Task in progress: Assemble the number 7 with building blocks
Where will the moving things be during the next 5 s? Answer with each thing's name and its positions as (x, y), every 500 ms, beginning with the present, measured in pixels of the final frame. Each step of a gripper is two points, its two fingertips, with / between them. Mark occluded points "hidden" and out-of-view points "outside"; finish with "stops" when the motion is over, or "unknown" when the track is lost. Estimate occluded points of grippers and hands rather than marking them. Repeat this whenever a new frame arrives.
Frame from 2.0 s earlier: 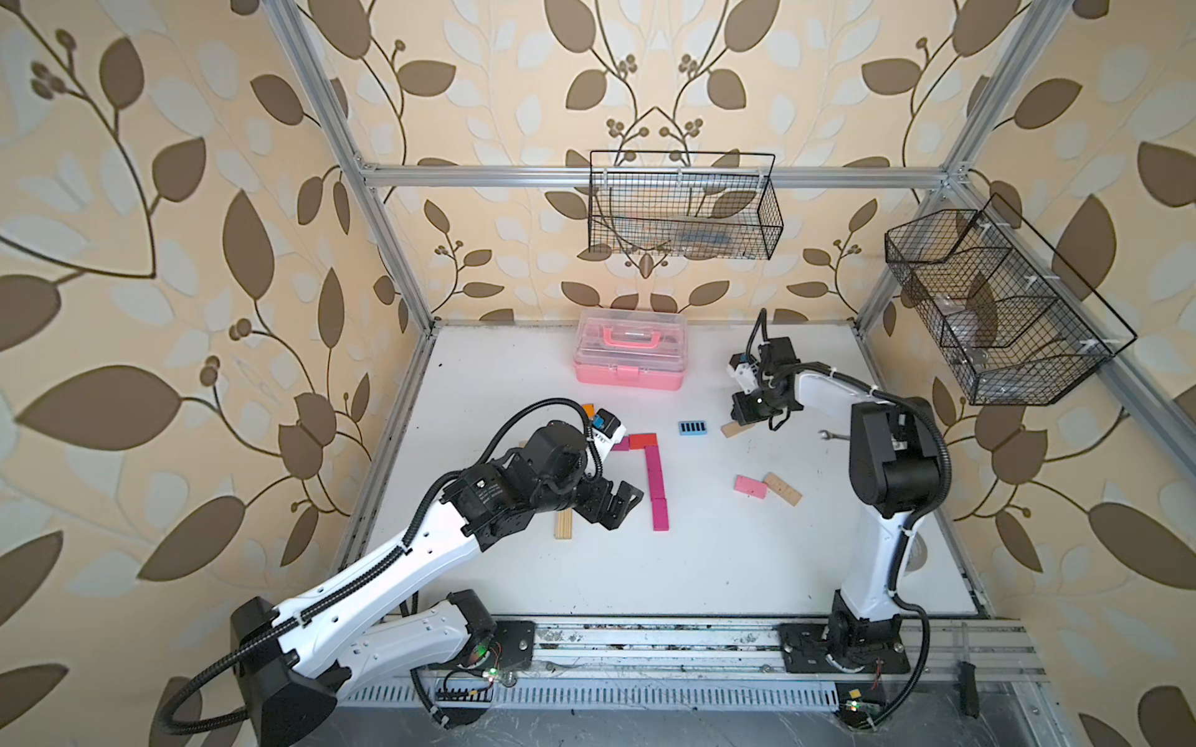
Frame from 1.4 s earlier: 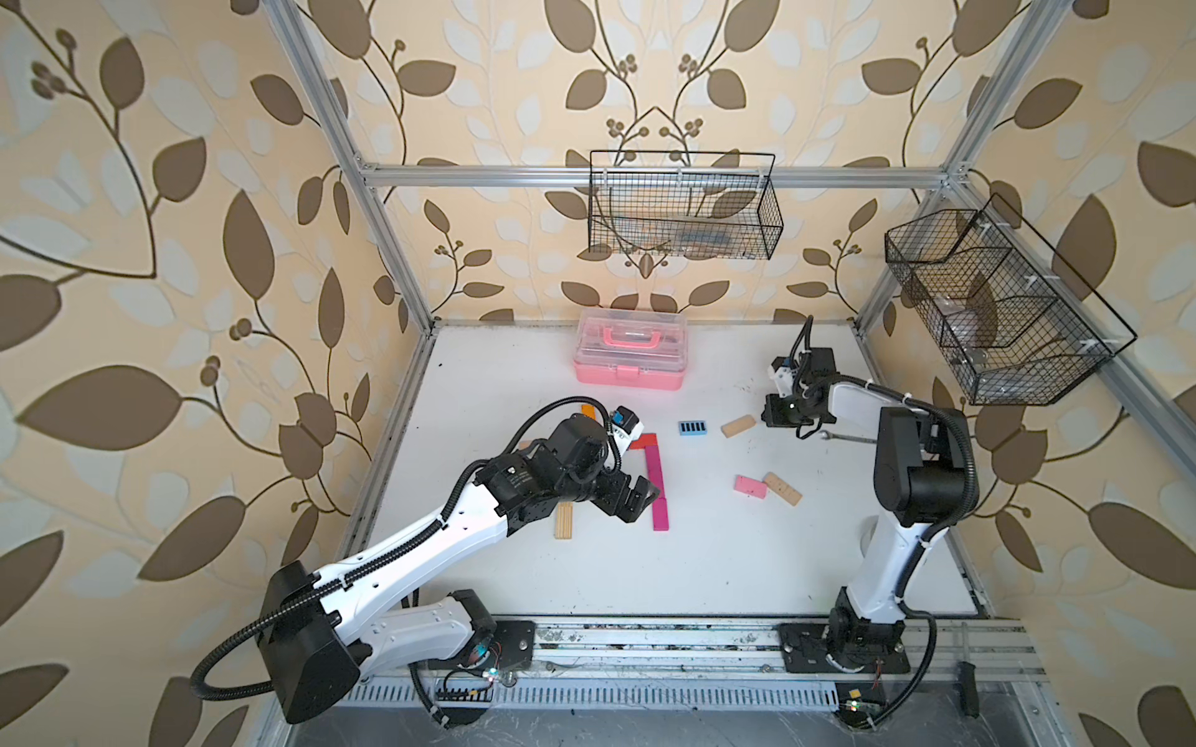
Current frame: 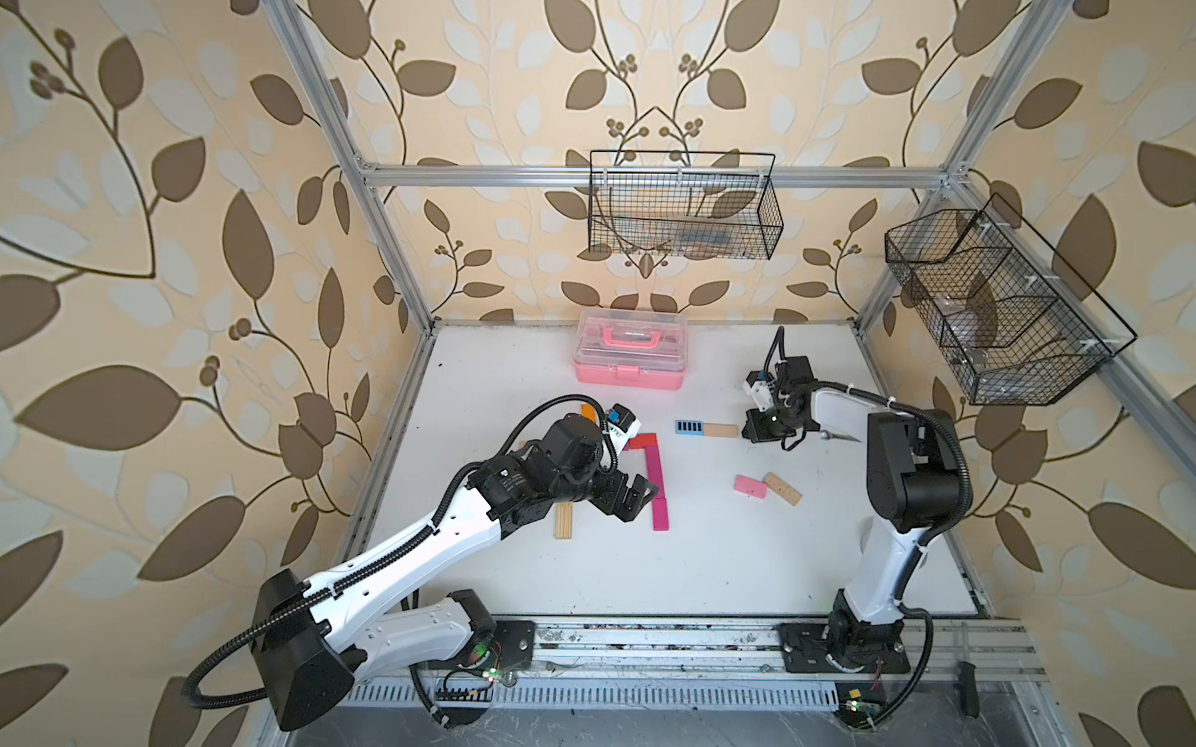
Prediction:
plain wooden block: (781, 489) (781, 489) (781, 489) (781, 493) (774, 495) (764, 483) (748, 467) (736, 457) stops
light pink block: (749, 486) (749, 486) (749, 486) (749, 486) (746, 487) (739, 486) (731, 486) stops
robot's right gripper: (743, 434)/(745, 434) (755, 423)/(767, 422) (775, 471)/(810, 478) (760, 482)/(787, 487) (764, 491)/(781, 493) (762, 486)/(773, 486) (739, 461)/(748, 461) (729, 455)/(737, 456) (727, 452)/(738, 453) (733, 444)/(753, 445) (704, 479)/(715, 478)

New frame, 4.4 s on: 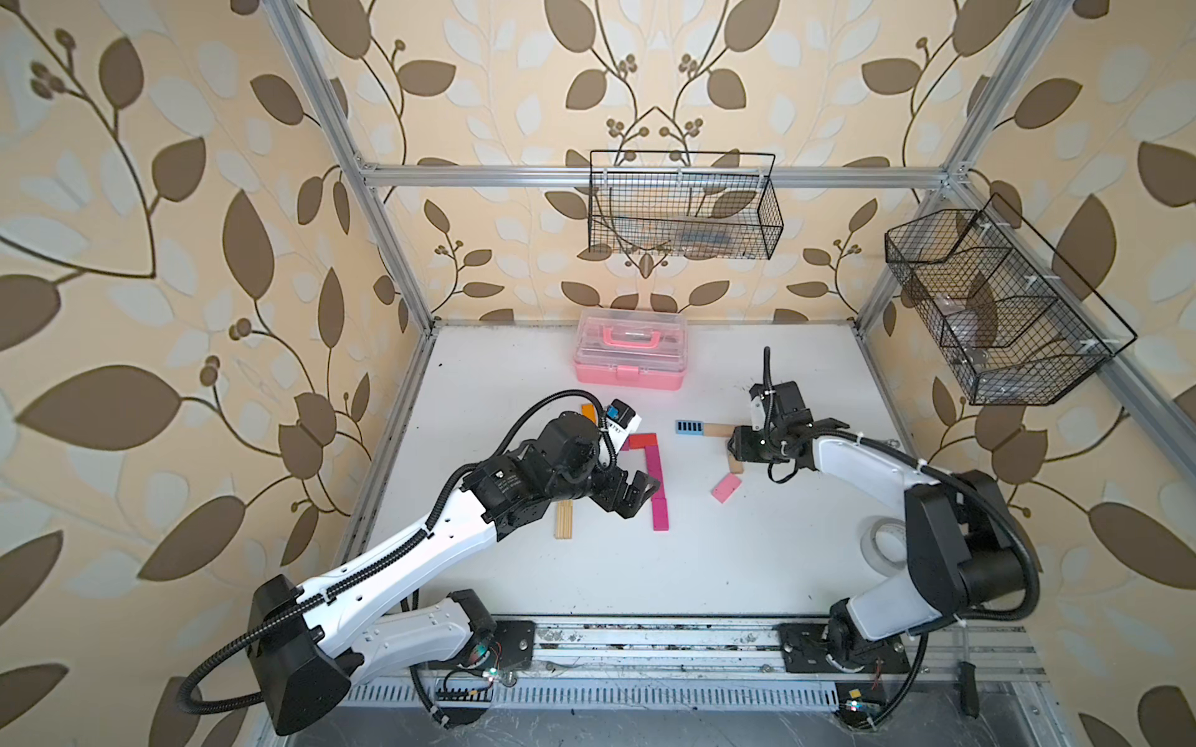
robot's left gripper: (617, 456)/(658, 485) (620, 458)/(660, 486) (620, 455)/(660, 485) (619, 455)/(660, 483) (620, 454)/(660, 483) (622, 456)/(661, 485) (624, 458)/(663, 488) (619, 452)/(660, 479) (588, 440)/(633, 452) (579, 420)/(621, 423) (576, 420)/(607, 420)
robot's right gripper: (729, 446)/(749, 447) (713, 472)/(729, 470) (700, 492)/(709, 491) (710, 472)/(731, 470) (717, 494)/(739, 493) (724, 494)/(737, 494) (730, 490)/(742, 490) (731, 490)/(744, 490) (729, 494)/(749, 494) (737, 465)/(781, 466) (755, 456)/(797, 463)

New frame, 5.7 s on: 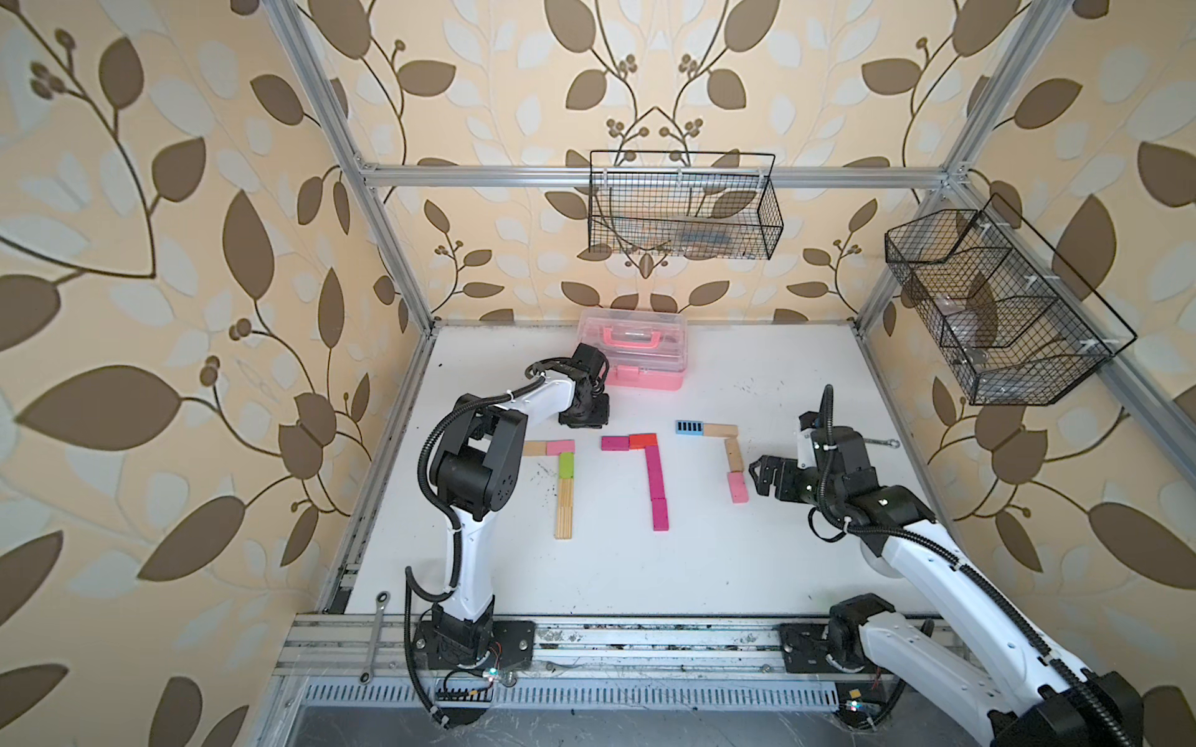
orange block: hidden (695, 474) hidden hidden (755, 519) (755, 519) hidden hidden hidden hidden hidden
robot's left gripper: (590, 421)/(602, 421) (679, 483)/(693, 487) (729, 540)/(743, 543) (730, 522)/(779, 528) (658, 478)/(711, 490) (573, 472)/(621, 507) stops
robot's right gripper: (751, 469)/(796, 474) (784, 472)/(832, 492) (807, 466)/(855, 492) (804, 465)/(851, 490) (779, 472)/(824, 488) (741, 511)/(779, 513) (744, 523)/(772, 524) (748, 526)/(762, 526) (742, 527)/(755, 526) stops

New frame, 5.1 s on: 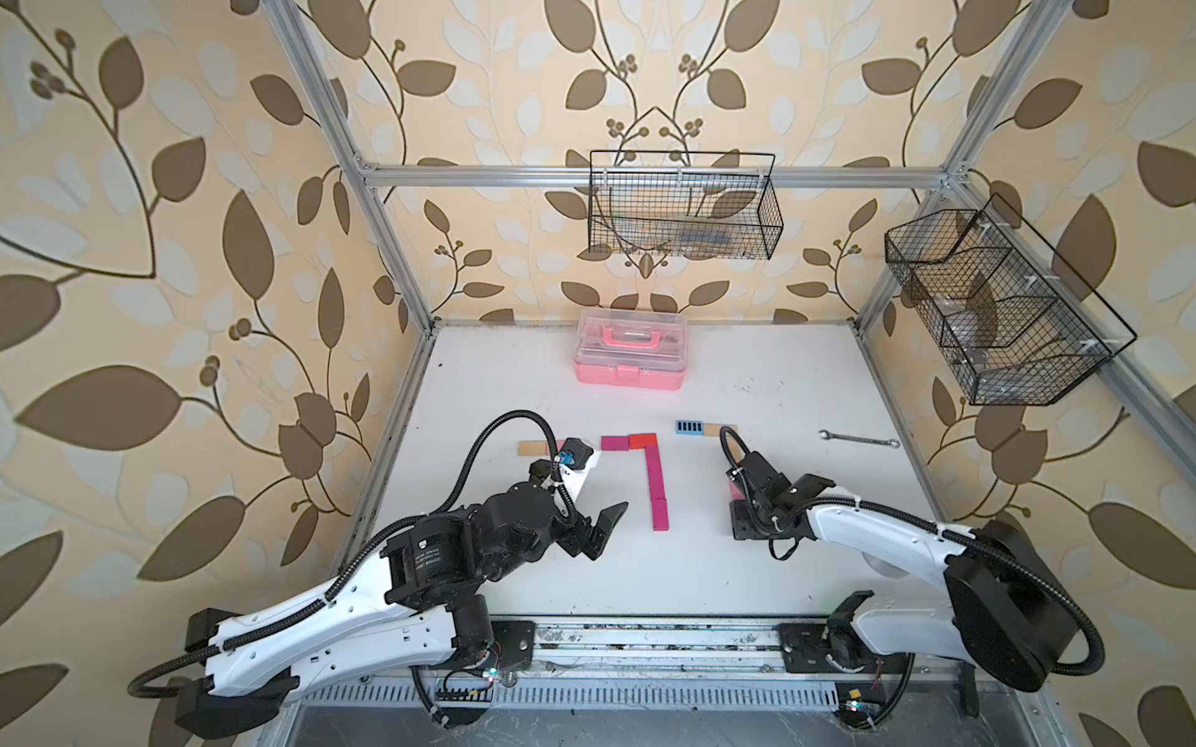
robot's left gripper: (577, 468)/(624, 505) (577, 468)/(624, 505) (576, 468)/(623, 504) (576, 468)/(623, 505) (578, 469)/(624, 506) (620, 476)/(664, 512) (679, 468)/(721, 499) (693, 470)/(713, 481) (701, 478)/(721, 488) (711, 476)/(728, 485) (711, 476)/(729, 485)
robot's right gripper: (734, 525)/(761, 524) (757, 544)/(763, 544) (750, 540)/(753, 541) (749, 534)/(752, 534) (748, 529)/(750, 529) (762, 505)/(766, 506) (770, 484)/(774, 486) (765, 475)/(768, 476) (760, 481)/(762, 482) stops

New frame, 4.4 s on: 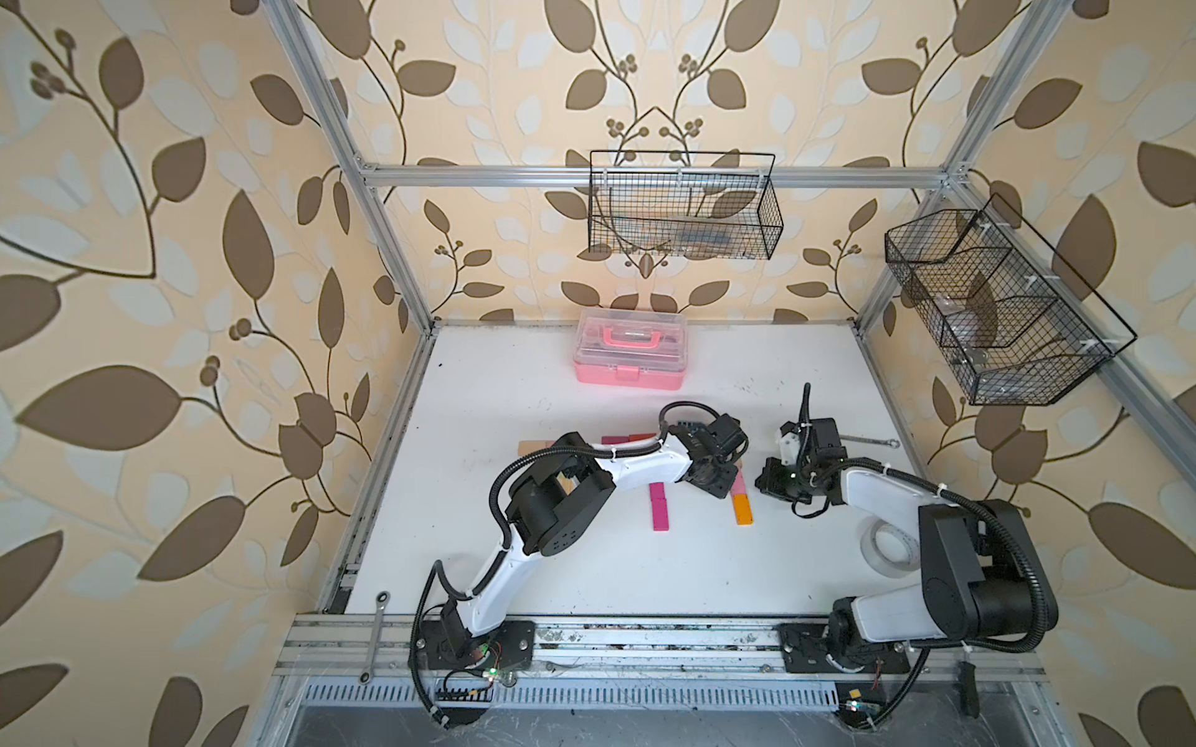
robot's left gripper: (710, 476)/(727, 485) (711, 476)/(728, 485) (717, 477)/(734, 485) (706, 482)/(723, 491) (708, 503)/(725, 512) (713, 506)/(730, 516) (717, 507)/(734, 516) (723, 506)/(739, 515) (726, 504)/(742, 513) (723, 501)/(740, 510) (715, 495)/(731, 504)

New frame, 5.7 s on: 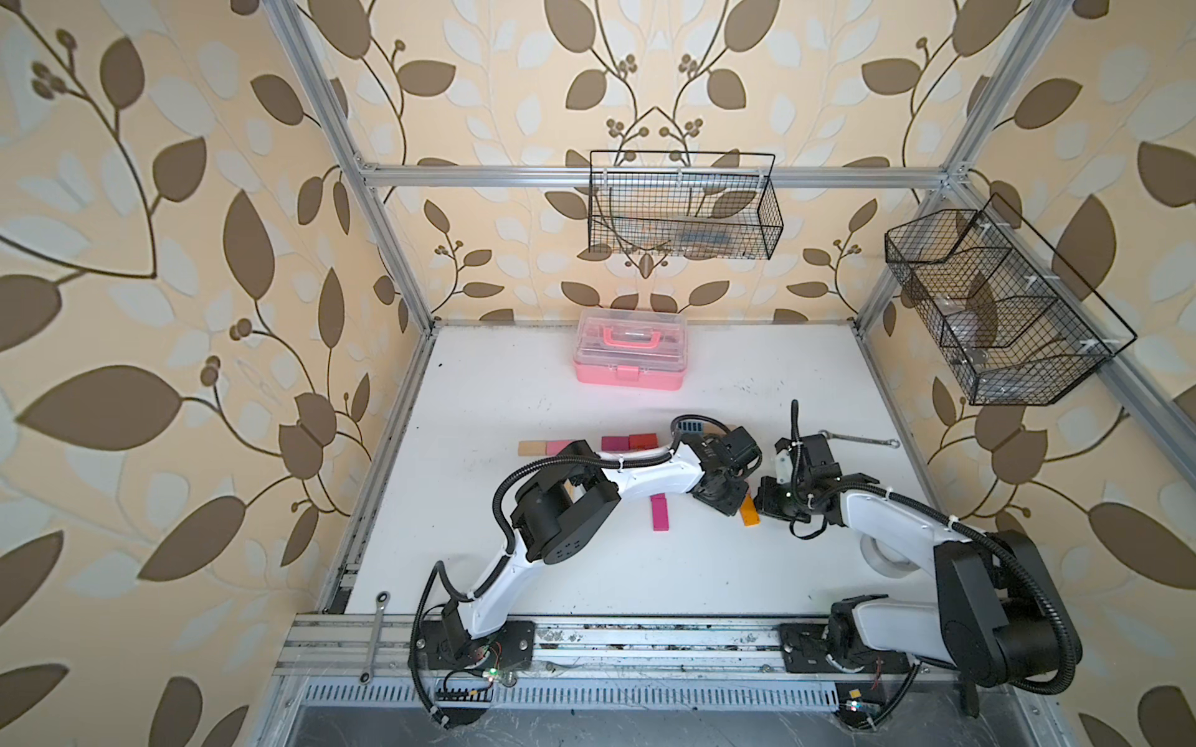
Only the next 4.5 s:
robot's left gripper: (719, 497)/(735, 505) (722, 497)/(737, 504) (724, 496)/(738, 504) (701, 489)/(716, 497) (696, 471)/(711, 477) (689, 421)/(704, 426) (706, 440)/(718, 445) (720, 449)/(732, 453) stops
robot's right gripper: (754, 503)/(756, 504) (754, 503)/(756, 504) (754, 503)/(757, 504) (754, 503)/(757, 503) (768, 478)/(770, 479) (754, 440)/(756, 440) (751, 436)/(754, 436) (753, 442)/(755, 442) stops

